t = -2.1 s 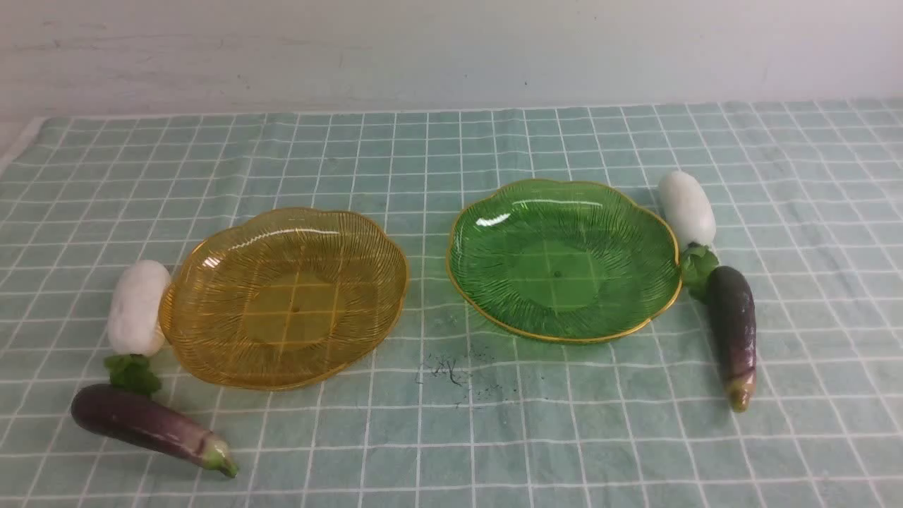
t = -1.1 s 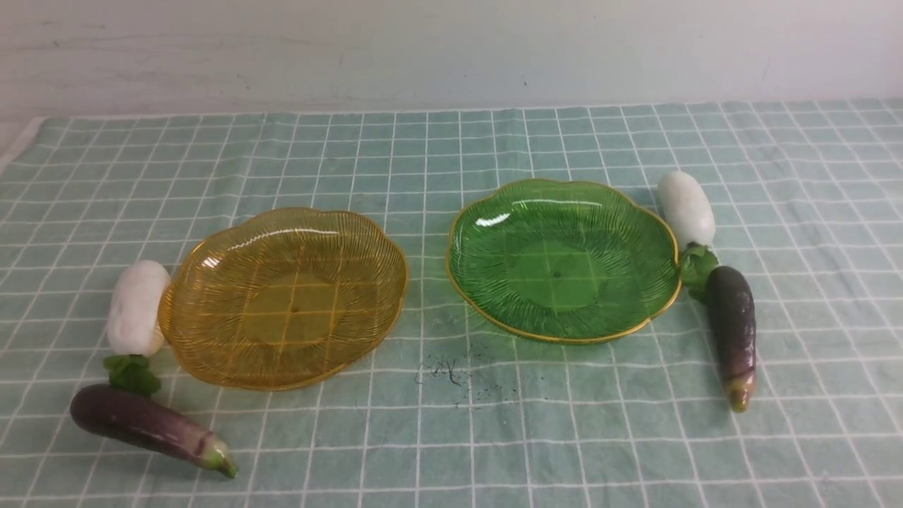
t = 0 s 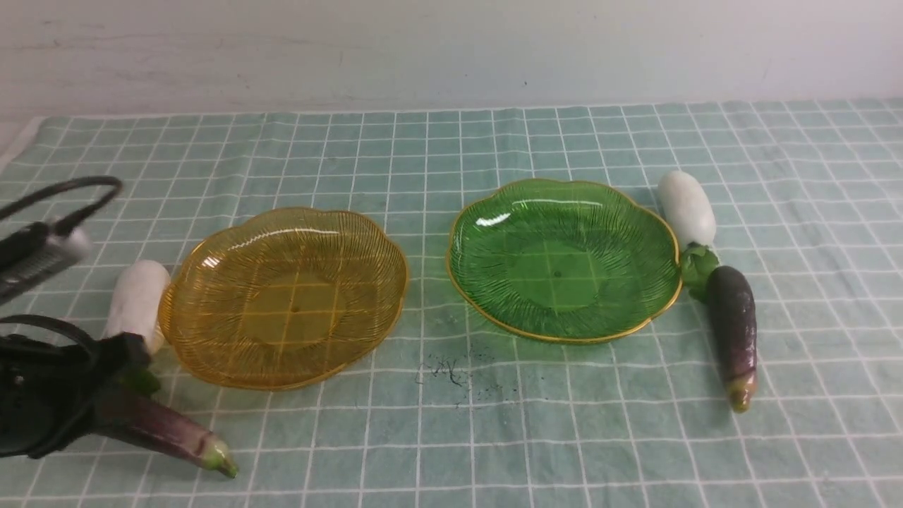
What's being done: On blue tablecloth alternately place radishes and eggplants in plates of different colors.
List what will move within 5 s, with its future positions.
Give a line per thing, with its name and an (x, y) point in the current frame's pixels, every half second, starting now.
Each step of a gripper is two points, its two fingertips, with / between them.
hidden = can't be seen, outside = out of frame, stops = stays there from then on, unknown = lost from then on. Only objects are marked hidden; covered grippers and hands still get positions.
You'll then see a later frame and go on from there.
purple eggplant with green stem: (150, 425) (150, 425) (148, 428) (136, 429) (129, 376) (203, 338) (276, 300) (302, 285) (297, 286) (288, 287) (274, 291)
dark purple eggplant with tan stem: (734, 332) (734, 332) (734, 332) (734, 332) (734, 332) (736, 332) (738, 332) (668, 310) (483, 264) (333, 239) (326, 288)
robot's left gripper: (147, 408)/(148, 408) (81, 402)/(91, 393) (101, 449)/(145, 391) (105, 456)/(135, 425) (121, 266)/(160, 255) (240, 201)/(273, 200) (251, 244)/(299, 241) (175, 193)/(177, 192) (88, 206)/(88, 206) (107, 227)/(107, 227) (62, 257)/(62, 257)
robot's right gripper: outside (885, 345)/(886, 345) (882, 341)/(882, 341) (884, 335)/(884, 335) (882, 297)/(883, 297) (842, 290)/(848, 291) (728, 348)/(789, 362) (762, 323)/(790, 330) (452, 237)/(477, 240) (318, 270)/(357, 277) (427, 157)/(454, 155)

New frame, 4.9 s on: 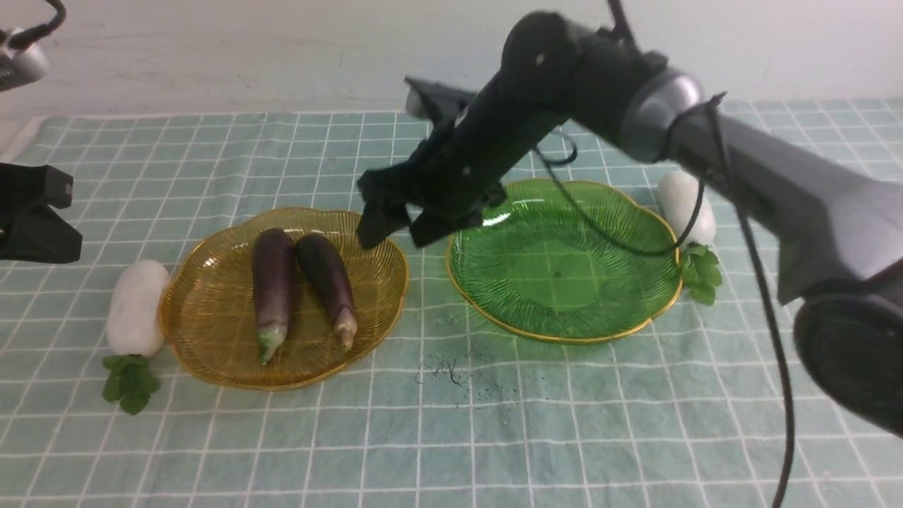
white radish with green leaves: (137, 329) (137, 329) (137, 329) (133, 327) (210, 191) (416, 180) (517, 249) (537, 255) stops
white radish with green leaves: (691, 227) (691, 227) (691, 227) (691, 227) (691, 227) (691, 227) (691, 227) (722, 215) (684, 173) (629, 218) (590, 268)
robot's left gripper: (70, 249)/(70, 249) (55, 261)/(70, 259) (74, 263)/(134, 244) (119, 288)/(158, 272) (101, 124)/(142, 109) (481, 107)/(523, 103) (520, 190)/(560, 190) (513, 151)/(549, 157) (359, 107)/(359, 107) (171, 129)/(171, 129) (34, 205)/(34, 205)
robot's right gripper: (366, 238)/(411, 236) (594, 65)/(595, 65) (656, 135)/(656, 135) (669, 131)/(669, 131) (876, 86)/(876, 86) (748, 152)/(766, 154) (681, 187)/(732, 197) (679, 207)/(719, 215) (682, 107)/(724, 123) (598, 185)/(644, 198) (689, 99)/(715, 105)

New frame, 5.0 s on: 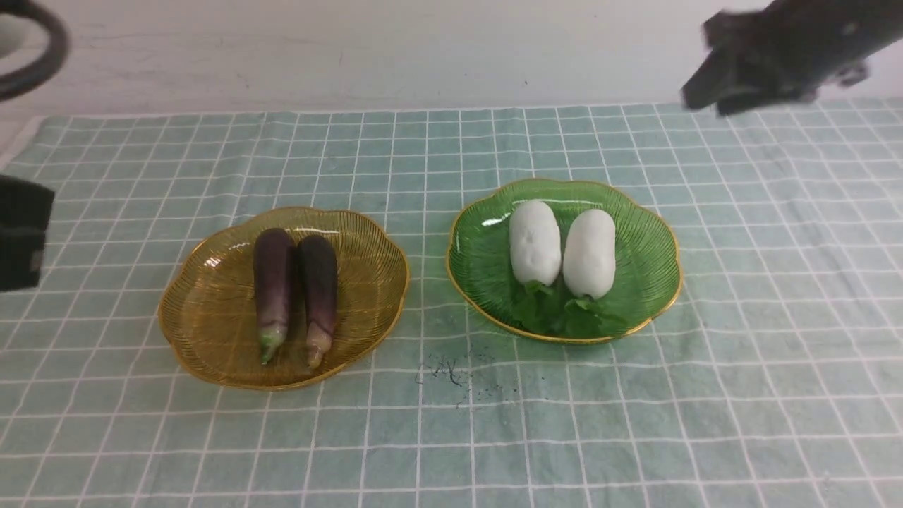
robot's left gripper: (34, 205)/(34, 205) outside (17, 274)/(17, 274) (4, 294)/(4, 294) (3, 306)/(3, 306) outside outside stops
robot's right gripper: (689, 99)/(715, 105) outside outside outside outside outside outside outside outside outside outside

